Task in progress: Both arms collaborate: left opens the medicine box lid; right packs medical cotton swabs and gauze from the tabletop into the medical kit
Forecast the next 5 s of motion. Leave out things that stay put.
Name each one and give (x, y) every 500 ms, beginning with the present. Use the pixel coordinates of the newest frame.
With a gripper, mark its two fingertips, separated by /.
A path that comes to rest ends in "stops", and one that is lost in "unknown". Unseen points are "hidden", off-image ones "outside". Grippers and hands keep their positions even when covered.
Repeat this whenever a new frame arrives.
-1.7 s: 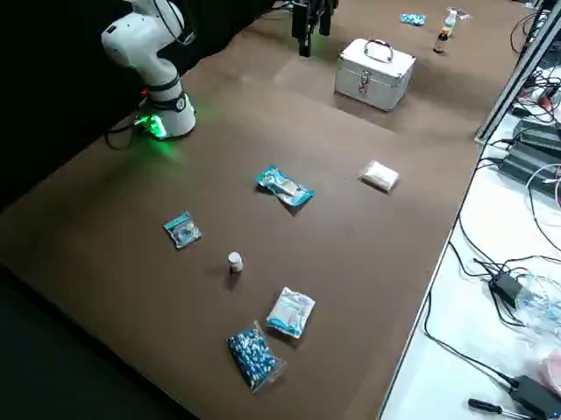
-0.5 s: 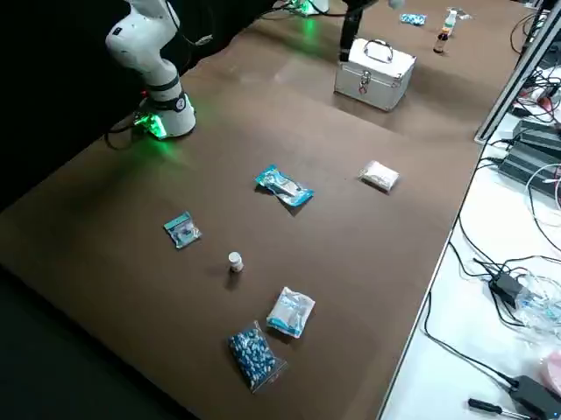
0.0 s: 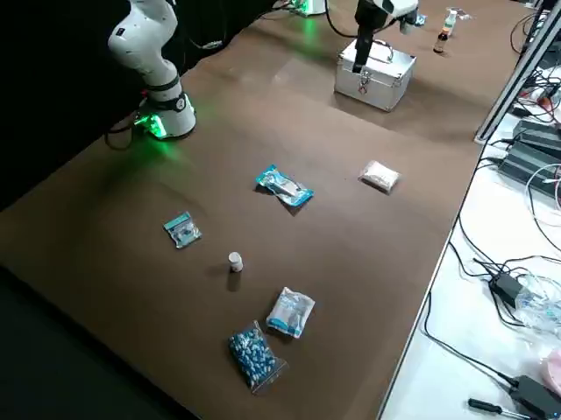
silver medicine box lid: (377, 60) (377, 60) (377, 60) (377, 60) (377, 60) (377, 60) (377, 60) (377, 59) (379, 52) (381, 46) (384, 41)
robot's left gripper: outside (391, 12)/(400, 7) (381, 38)/(389, 30) (376, 44)/(384, 37) (375, 47)/(380, 42) (377, 46)/(378, 45) (376, 46)/(378, 45) (376, 46)/(378, 45) (379, 41)/(380, 40) (383, 32)/(384, 30) (387, 25)/(389, 23)
robot's right gripper: (351, 74)/(353, 53) (367, 80)/(354, 59) (372, 79)/(349, 63) (365, 87)/(342, 74) (359, 92)/(337, 82) (363, 84)/(341, 76) (363, 84)/(345, 77) (363, 85)/(347, 81) stops

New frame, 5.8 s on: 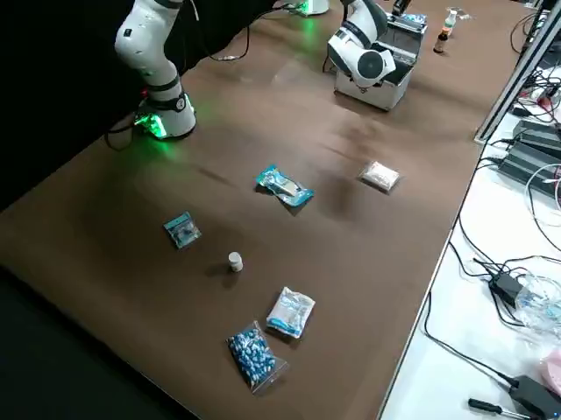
robot's left gripper: (391, 22)/(392, 20) (393, 21)/(395, 20) (406, 21)/(411, 16) (417, 10)/(426, 1) outside outside outside stops
robot's right gripper: (363, 85)/(352, 81) (363, 85)/(352, 81) (363, 85)/(352, 81) (363, 85)/(352, 81) (364, 85)/(346, 79) (371, 90)/(347, 83) (379, 77)/(353, 68) (380, 81)/(353, 68) (388, 83)/(364, 64) (374, 66)/(362, 42) (346, 64)/(351, 41)

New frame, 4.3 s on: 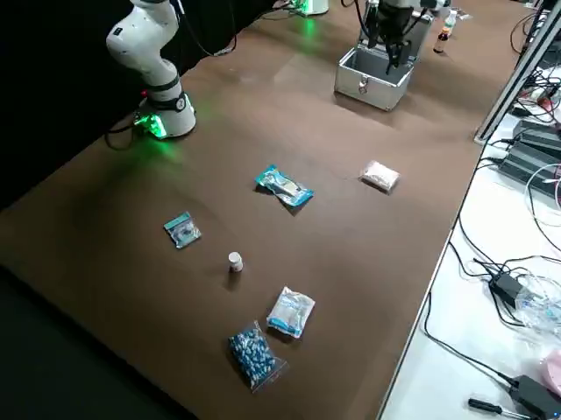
blue cotton swab packet: (284, 186) (284, 186) (284, 186) (284, 186) (284, 186) (284, 186) (285, 185) (287, 180) (289, 175) (317, 138) (348, 95)
robot's right gripper: (386, 76)/(367, 54) (357, 59)/(356, 36) (331, 76)/(343, 54) (319, 126)/(332, 105) (292, 175)/(306, 156) (283, 188)/(296, 172) (282, 196)/(293, 181) (280, 195)/(287, 185) (285, 186)/(287, 183) (331, 139)/(332, 137) (363, 78)/(365, 75)

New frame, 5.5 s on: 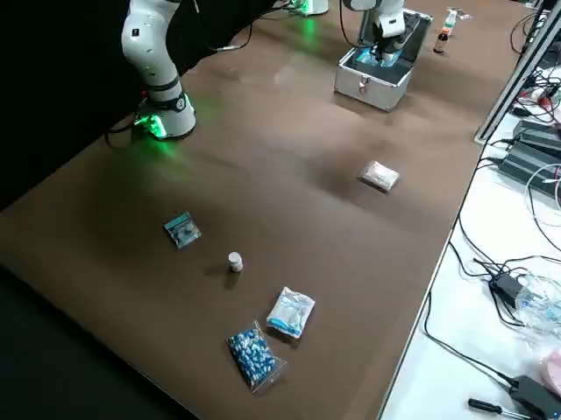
blue cotton swab packet: (378, 56) (376, 67) (373, 79) hidden hidden hidden hidden hidden hidden hidden hidden
white gauze packet: (380, 176) (380, 176) (380, 176) (380, 176) (380, 176) (380, 176) (380, 176) (380, 176) (381, 172) (383, 165) (384, 159)
robot's right gripper: (374, 62)/(376, 60) (369, 69)/(370, 66) (369, 70)/(378, 56) (383, 93)/(393, 79) (387, 119)/(398, 102) (387, 155)/(397, 138) (379, 175)/(389, 158) (380, 186)/(390, 168) (377, 187)/(387, 170) (379, 185)/(386, 174) (381, 177)/(384, 173)

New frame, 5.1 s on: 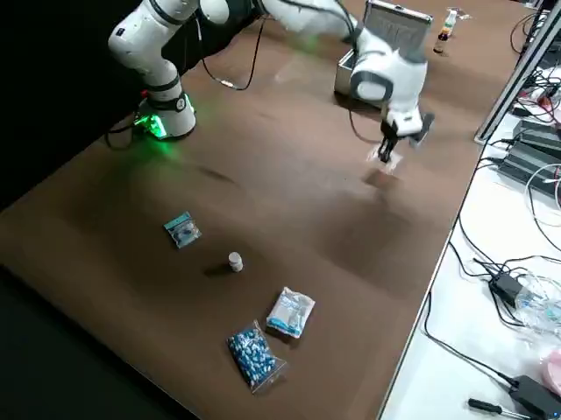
white gauze packet: (385, 157) (384, 121) (384, 84) (383, 56) (381, 65) (379, 74) (378, 80) stops
robot's right gripper: (383, 169)/(385, 164) (394, 99)/(397, 94) (386, 59)/(389, 55) (377, 63)/(381, 58) (373, 68)/(382, 54) (372, 68)/(383, 52) (380, 78)/(395, 61) (375, 97)/(390, 79) (370, 99)/(382, 81) (319, 64)/(334, 46) (306, 39)/(324, 22)

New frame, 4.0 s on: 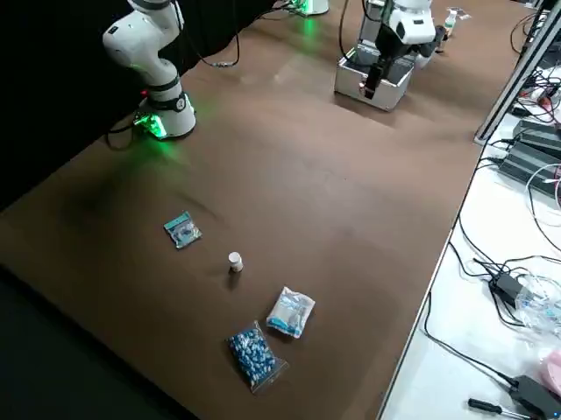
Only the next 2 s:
robot's right gripper: (370, 99)/(382, 81) (319, 64)/(334, 46) (306, 39)/(324, 22) (306, 45)/(324, 27) (303, 46)/(323, 27)

